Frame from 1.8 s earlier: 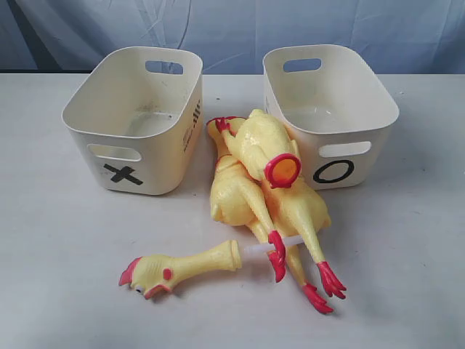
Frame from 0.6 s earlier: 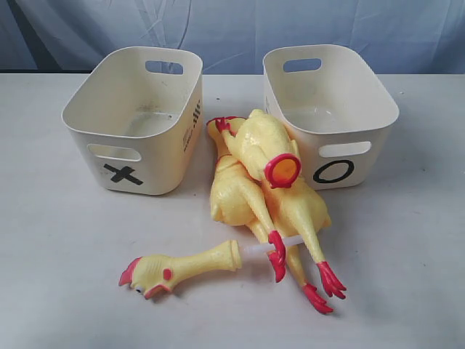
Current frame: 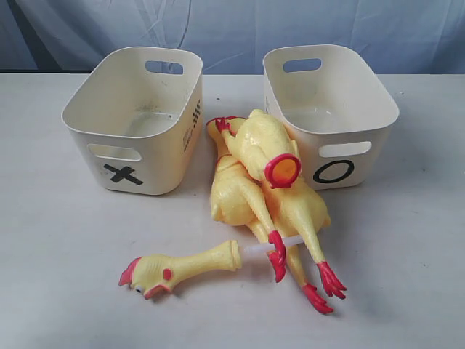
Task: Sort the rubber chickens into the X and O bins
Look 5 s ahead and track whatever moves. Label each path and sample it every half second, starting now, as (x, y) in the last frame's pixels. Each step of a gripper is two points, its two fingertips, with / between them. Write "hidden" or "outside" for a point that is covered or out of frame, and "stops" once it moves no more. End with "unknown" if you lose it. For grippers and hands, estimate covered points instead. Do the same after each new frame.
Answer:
headless rubber chicken body: (262, 145) (262, 145) (262, 145) (262, 145) (262, 145) (262, 145) (262, 145) (262, 145) (262, 145) (274, 135) (233, 63)
rubber chicken head and neck with white tube: (193, 267) (193, 267) (193, 267) (193, 267) (193, 267) (193, 267) (193, 267) (193, 267) (193, 267) (193, 268) (200, 258)
robot's right gripper: outside outside outside (381, 24)/(381, 24) (338, 185)/(341, 135) (325, 203)/(324, 167) (296, 200)/(294, 165) (292, 182)/(294, 151) (283, 174)/(285, 143) (301, 136)/(301, 132) (270, 23)/(272, 18)

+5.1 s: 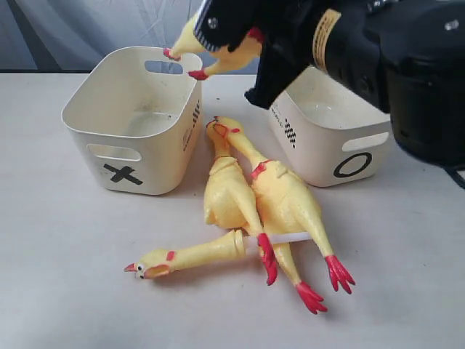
headless rubber chicken body: (222, 45) (149, 60) (136, 71) (124, 83) (128, 109) (127, 81) (140, 122) stops
rubber chicken head and neck with white tube: (202, 255) (198, 267) (198, 267) (198, 267) (198, 267) (198, 267) (198, 267) (198, 267) (198, 267) (198, 267) (124, 213)
robot's right gripper: outside (181, 7)/(183, 2) (172, 47)/outside (133, 18)/outside (143, 53)/outside (144, 34)/outside (165, 28)/outside (232, 95)/(245, 69) (183, 242)/(195, 191) (186, 292)/(193, 242) (194, 283)/(196, 267)

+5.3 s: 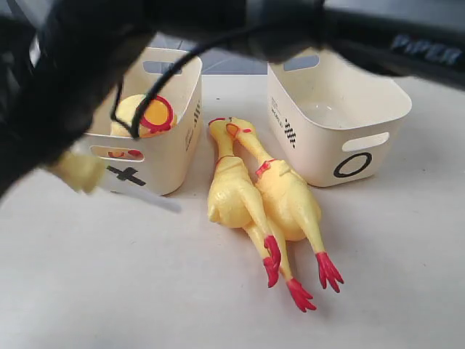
rubber chicken head and neck with white tube: (51, 159) (80, 3) (101, 31) (112, 93) (108, 125) stops
whole yellow rubber chicken: (235, 193) (235, 193) (235, 193) (235, 193) (235, 193) (235, 193) (235, 193) (232, 196) (237, 202) (266, 177) (340, 35)
whole yellow rubber chicken: (286, 202) (286, 202) (286, 202) (286, 202) (286, 202) (286, 202) (286, 202) (282, 205) (288, 208) (314, 211) (303, 204)
robot's right gripper: (25, 182)/(36, 164) outside outside outside (223, 72)/(223, 72) (231, 149)/(257, 114) (249, 211)/(273, 175) (223, 204)/(248, 171) (222, 223)/(244, 200) (259, 187)/(275, 170) outside

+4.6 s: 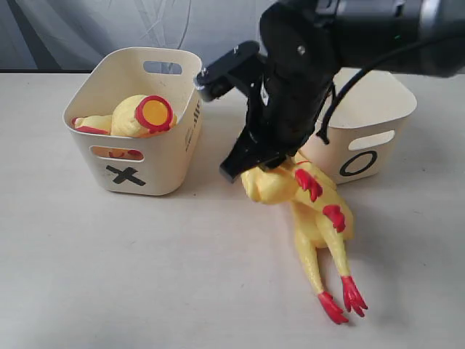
headless rubber chicken body: (140, 122) (140, 122) (140, 122) (140, 122) (140, 122) (140, 122) (140, 122) (140, 122) (140, 122) (140, 122) (113, 122)
rubber chicken head and neck with white tube: (108, 125) (108, 125) (108, 125) (108, 125) (108, 125) (108, 125) (108, 125) (108, 125) (108, 125) (108, 125) (83, 124)
whole yellow rubber chicken: (275, 163) (356, 3) (381, 11) (360, 40) (344, 73) (336, 79) stops
whole yellow rubber chicken: (320, 213) (299, 201) (303, 201) (301, 201) (301, 201) (301, 201) (301, 201) (301, 201) (301, 201) (304, 203) (250, 169)
cream bin marked X: (137, 121) (137, 121) (137, 121) (137, 121) (137, 121) (137, 121) (137, 121) (137, 121) (137, 121) (137, 121) (116, 120)
robot's right gripper: (262, 164)/(279, 148) outside outside (357, 26)/(375, 14) (340, 66)/(355, 55) (308, 84)/(339, 64) (310, 61)/(346, 41) (252, 108)/(275, 100) (272, 178)/(300, 167) (281, 231)/(312, 213) (227, 223)/(245, 209)

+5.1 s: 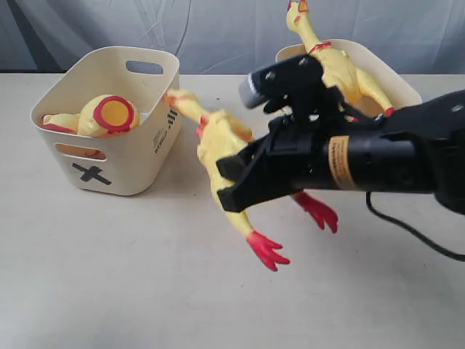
whole yellow rubber chicken: (336, 78) (336, 78) (325, 80) (298, 85) (230, 116) (229, 119) (232, 121) stops
whole yellow rubber chicken: (236, 160) (318, 65) (356, 25) (329, 68) (268, 99) (269, 93) (275, 96) stops
cream bin marked O: (344, 111) (344, 111) (338, 112) (323, 113) (268, 146) (264, 153) stops
robot's right gripper: (217, 175)/(236, 162) (333, 26)/(358, 9) (334, 72)/(351, 66) (321, 107)/(333, 104) (259, 118)/(280, 122) (250, 72)/(278, 77) (291, 48)/(317, 56) (354, 60)/(367, 58) outside outside (399, 53)/(399, 53)

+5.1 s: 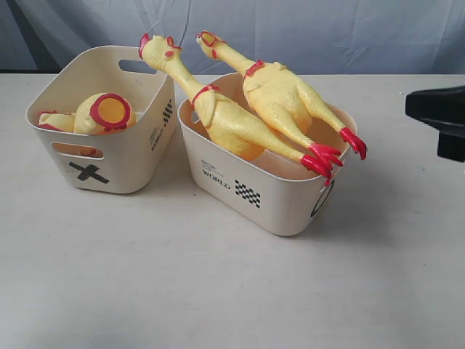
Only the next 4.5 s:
robot's right gripper: (404, 103)/(404, 103) (387, 98)/(387, 98) outside outside outside outside outside outside outside outside

